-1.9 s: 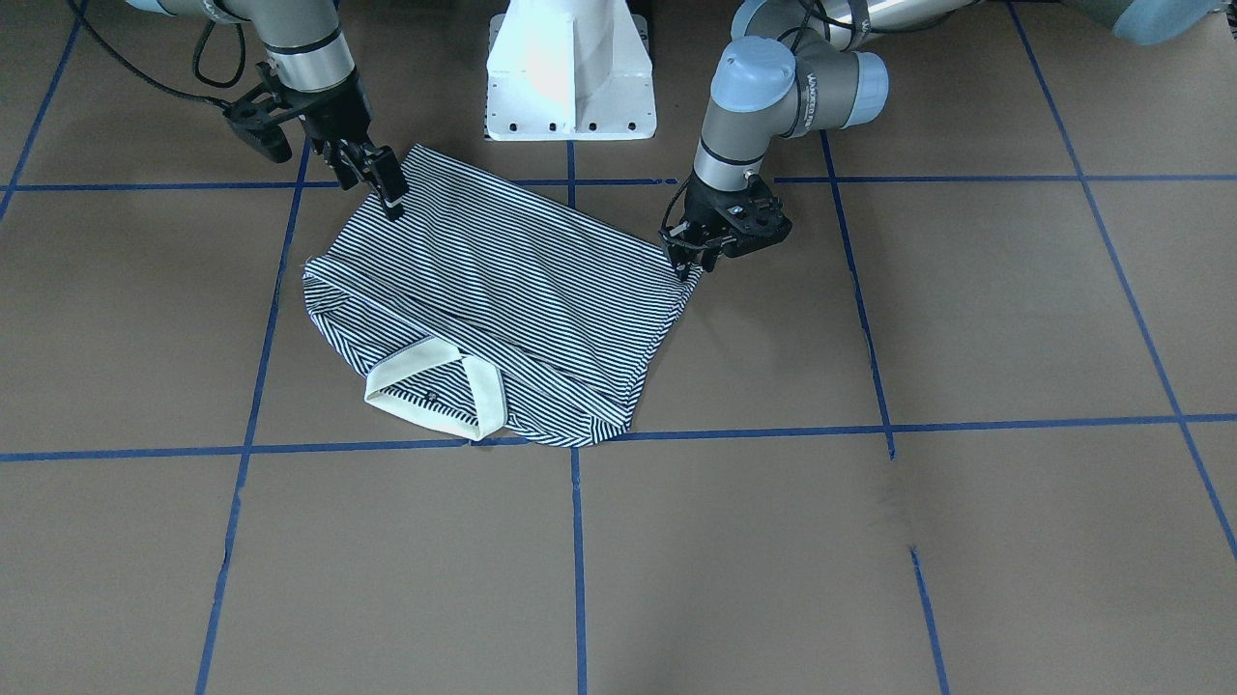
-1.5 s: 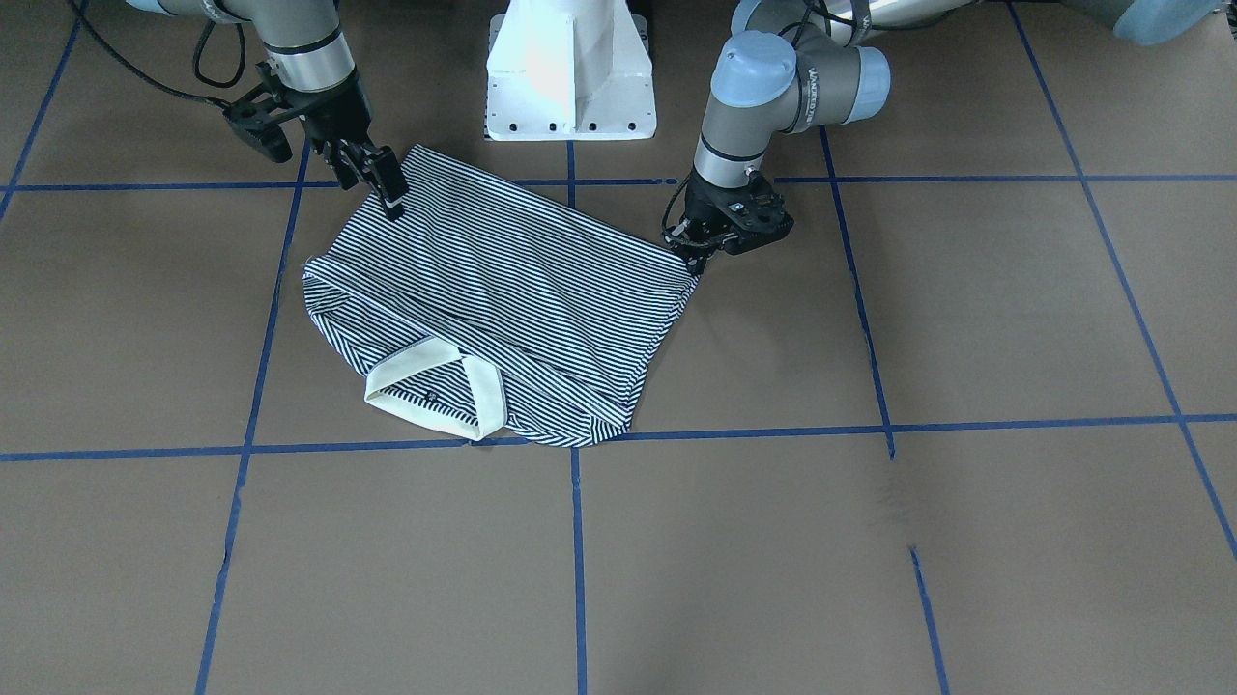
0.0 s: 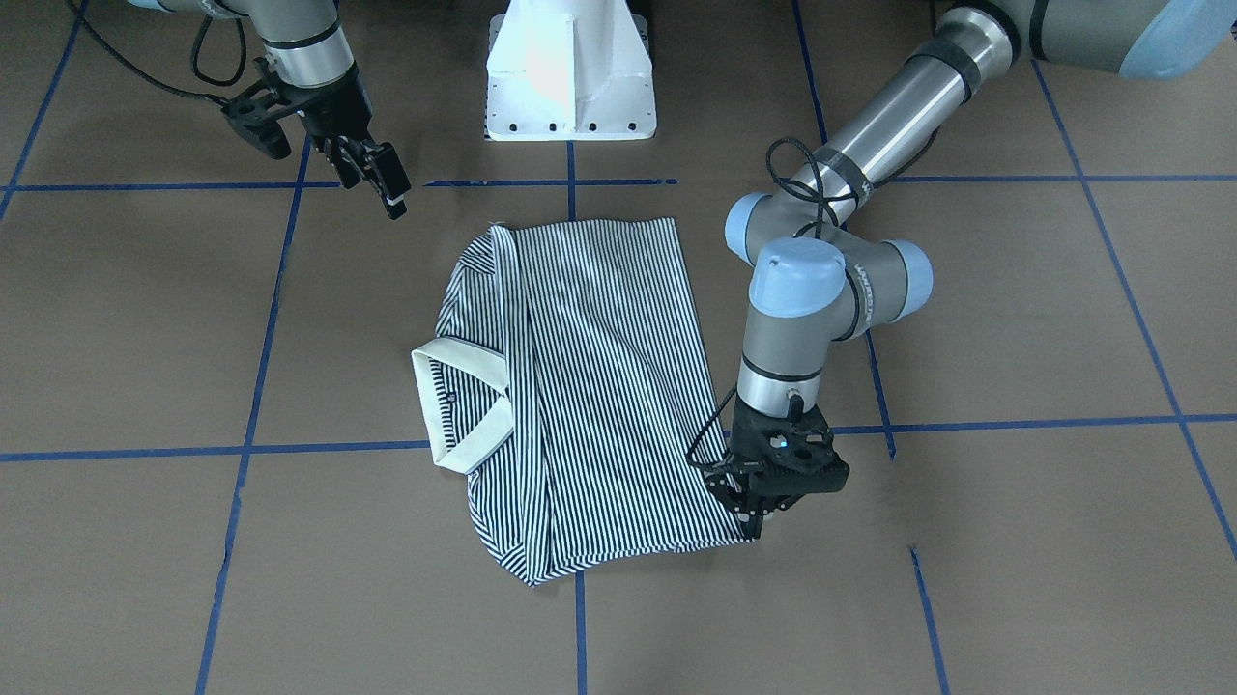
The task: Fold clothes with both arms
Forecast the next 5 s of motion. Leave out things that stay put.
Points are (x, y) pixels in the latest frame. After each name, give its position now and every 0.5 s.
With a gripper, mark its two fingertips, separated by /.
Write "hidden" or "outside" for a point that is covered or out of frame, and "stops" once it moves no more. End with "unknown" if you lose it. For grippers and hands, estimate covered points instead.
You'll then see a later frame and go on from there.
striped shirt with white collar: (580, 402) (594, 414) (609, 427) (622, 438) stops
robot's left gripper: (746, 536)/(744, 536) (800, 597)/(782, 597) (854, 585)/(823, 582) (873, 508)/(842, 502) (874, 501)/(844, 495) (868, 498)/(839, 493) (867, 498)/(838, 492) (867, 497)/(837, 492) (876, 488)/(846, 483) stops
robot's right gripper: (398, 216)/(356, 188) (400, 218)/(358, 190) (451, 230)/(405, 206) (526, 242)/(466, 228) (566, 258)/(501, 253) (572, 273)/(509, 271) (527, 281)/(463, 278) (456, 272)/(389, 273) (513, 291)/(446, 293) (549, 324)/(484, 328) (523, 353)/(456, 355)

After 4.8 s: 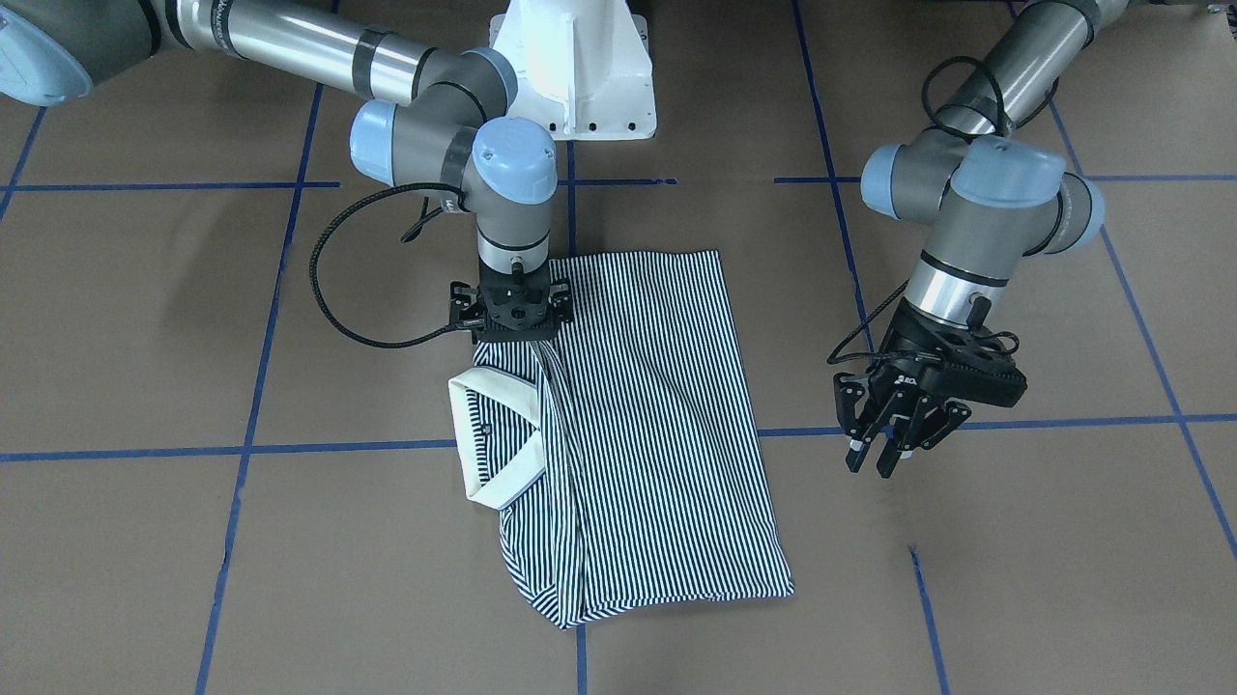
robot's left gripper: (879, 480)/(849, 474) (877, 472)/(847, 466) (876, 458)/(846, 453) (875, 457)/(845, 451) (877, 456)/(845, 450) (880, 455)/(849, 449) (881, 452)/(850, 447) stops
robot's right gripper: (543, 338)/(477, 341) (470, 370)/(400, 372) (490, 388)/(418, 390) (541, 418)/(469, 417) (562, 423)/(491, 421) (566, 419)/(496, 417) (561, 419)/(491, 417) (513, 445)/(441, 445) (520, 438)/(446, 436) (556, 354)/(494, 333) (532, 294)/(489, 269)

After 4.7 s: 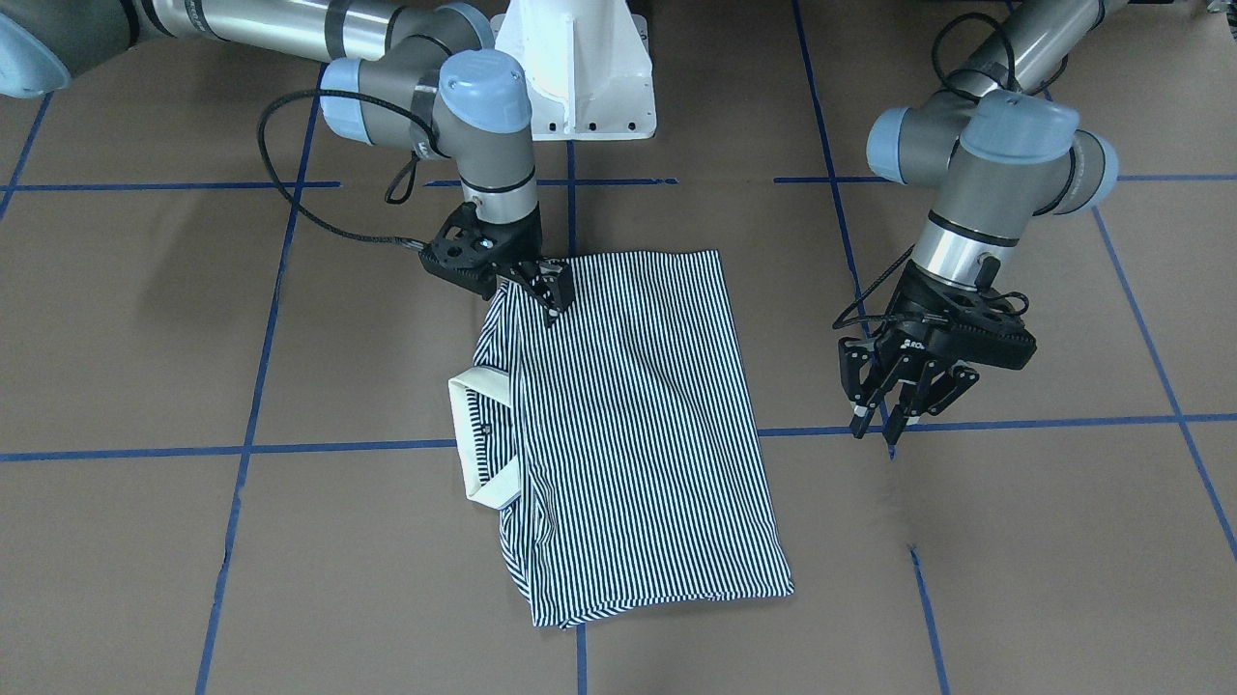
striped shirt with white collar: (622, 438) (622, 438) (622, 438) (622, 438) (622, 438) (622, 437) (620, 433) (608, 411) (604, 404) stops
robot's left gripper: (885, 446)/(853, 440) (884, 445)/(852, 439) (883, 445)/(851, 438) (882, 444)/(850, 437) (882, 443)/(851, 436) (888, 437)/(857, 430) (878, 425)/(847, 418) (758, 319)/(732, 314) (716, 258)/(691, 256) (718, 253)/(690, 253) (713, 244)/(686, 247)
robot's right gripper: (549, 324)/(493, 299) (529, 291)/(492, 268) (528, 298)/(494, 274) (526, 302)/(492, 278) (523, 302)/(494, 282) (512, 293)/(510, 291) (517, 281)/(516, 280) (501, 252)/(500, 251) stops

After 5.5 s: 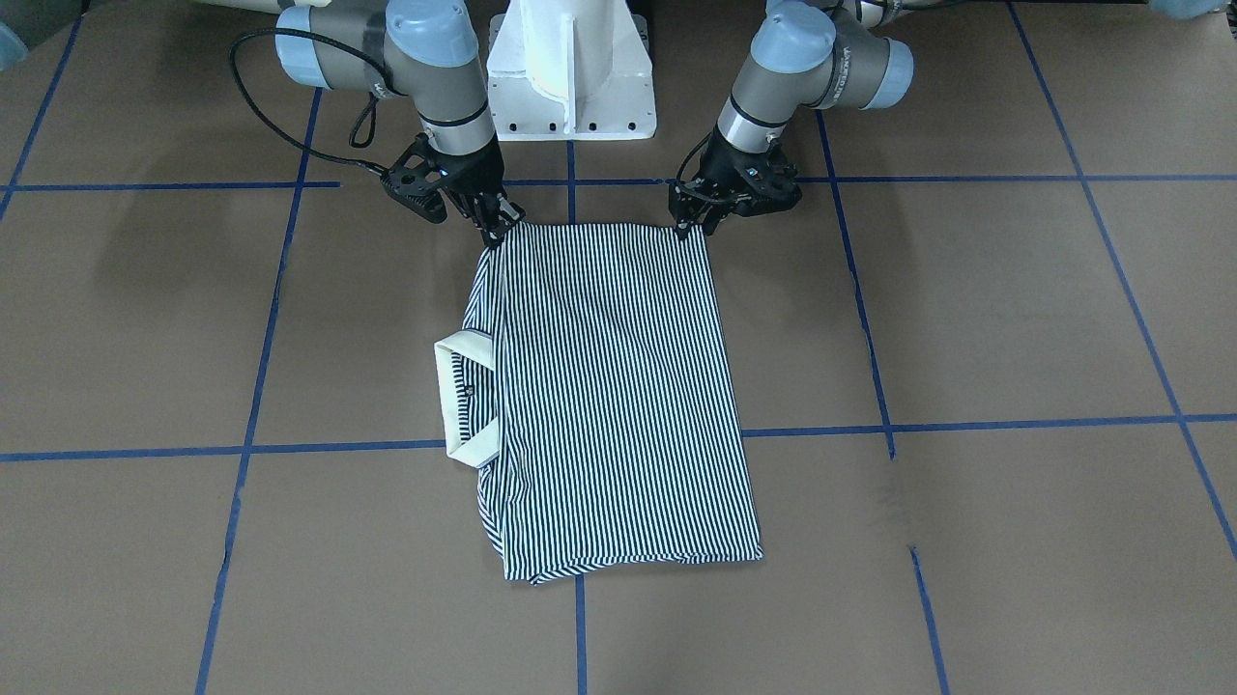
striped shirt with white collar: (603, 402) (598, 390) (592, 379) (587, 370) (580, 383) (576, 397) (577, 413) stops
robot's left gripper: (705, 239)/(679, 243) (704, 240)/(684, 243) (694, 241)/(693, 241) (676, 203)/(675, 203) (664, 233)/(663, 233) (685, 345)/(684, 345) (689, 427)/(688, 427) (734, 500)/(717, 501) (714, 486)/(686, 485) (623, 431)/(623, 431) (610, 436)/(610, 436)
robot's right gripper: (496, 245)/(495, 245) (497, 244)/(496, 244) (497, 243)/(496, 242) (492, 200)/(491, 199) (478, 225)/(476, 225) (482, 347)/(481, 346) (491, 448)/(490, 446) (485, 553)/(451, 520) (460, 581)/(409, 528) (452, 540)/(400, 493) (486, 486)/(432, 447)

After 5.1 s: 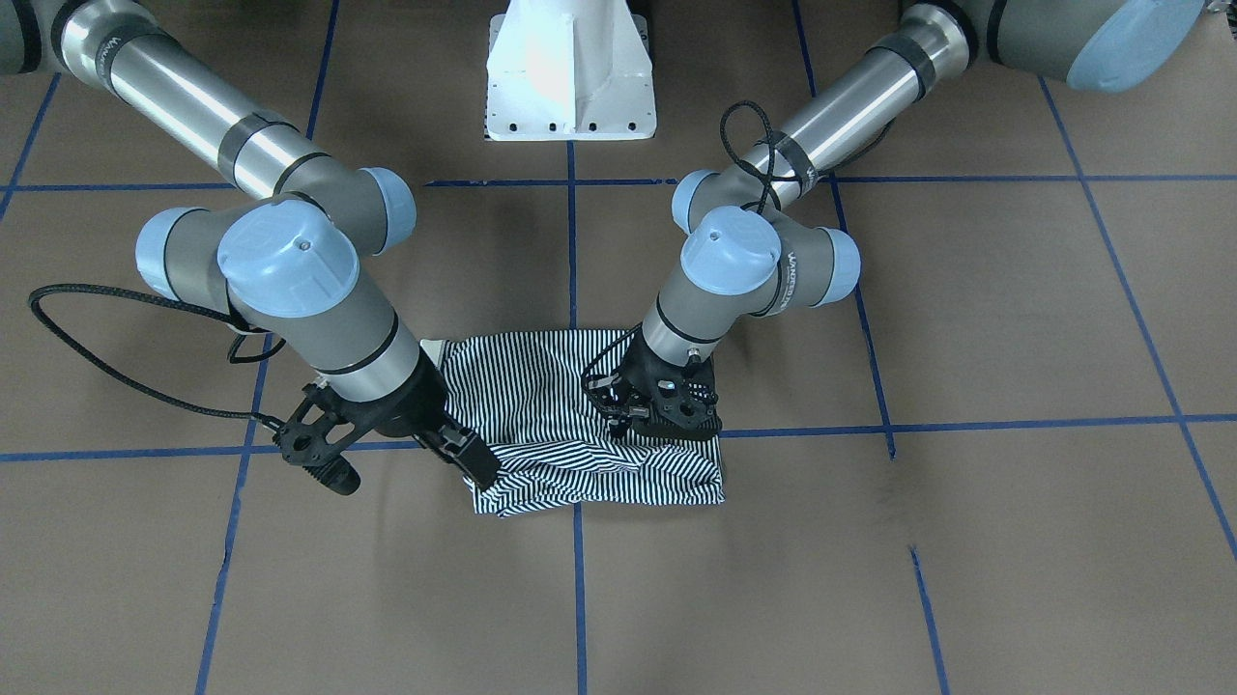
robot's left gripper: (613, 445)/(612, 445) (644, 519)/(643, 519) (723, 586)/(723, 586) (756, 598)/(756, 598) (766, 594)/(765, 594) (798, 595)/(798, 594) (904, 611)/(904, 611) (1190, 600)/(1190, 600) outside outside outside
robot's right gripper: (493, 473)/(438, 436) (537, 428)/(481, 398) (555, 439)/(499, 409) (562, 432)/(543, 422) (535, 461)/(535, 461) (446, 569)/(446, 569) (308, 605)/(308, 605) (6, 575)/(6, 575) outside outside outside

